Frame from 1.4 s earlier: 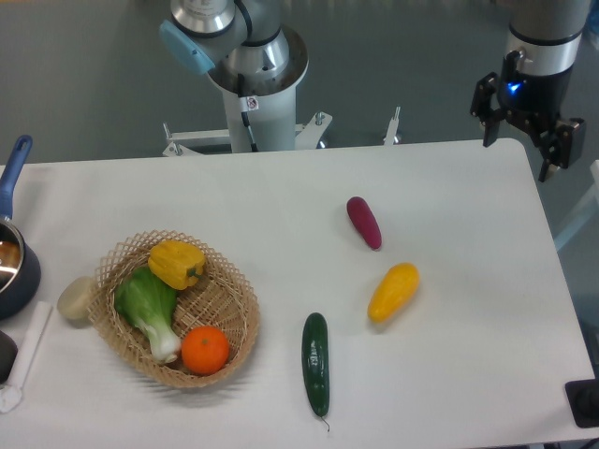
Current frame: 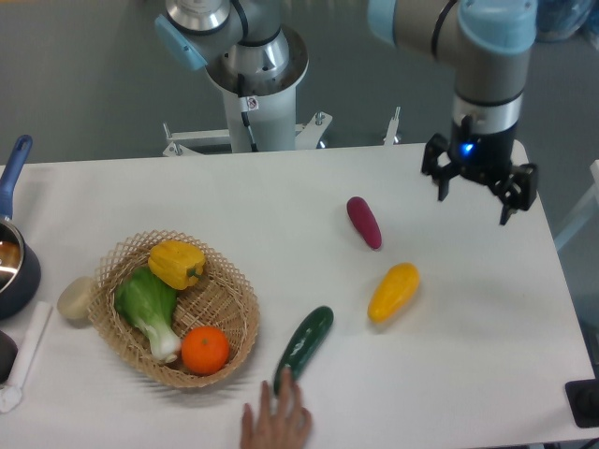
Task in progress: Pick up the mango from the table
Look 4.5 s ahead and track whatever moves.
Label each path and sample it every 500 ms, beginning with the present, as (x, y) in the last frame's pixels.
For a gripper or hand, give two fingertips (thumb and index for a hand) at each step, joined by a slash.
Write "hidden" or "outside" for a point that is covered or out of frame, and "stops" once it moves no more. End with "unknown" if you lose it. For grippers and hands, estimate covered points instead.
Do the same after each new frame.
yellow mango: (393, 293) (393, 293) (393, 293) (393, 293) (393, 293) (394, 294) (394, 294) (395, 295) (405, 305) (419, 319)
green cucumber: (303, 348) (285, 354) stops
human hand: (306, 412)/(285, 369) (245, 443)/(219, 424) outside outside outside outside outside outside outside outside
gripper: (503, 219)/(446, 197) (475, 255)/(417, 241) (444, 279)/(392, 261) (426, 298)/(378, 275) (416, 310)/(371, 286) (406, 313)/(362, 289) (402, 312)/(365, 292) (396, 310)/(376, 299) (396, 311)/(388, 306) (427, 340)/(415, 336)

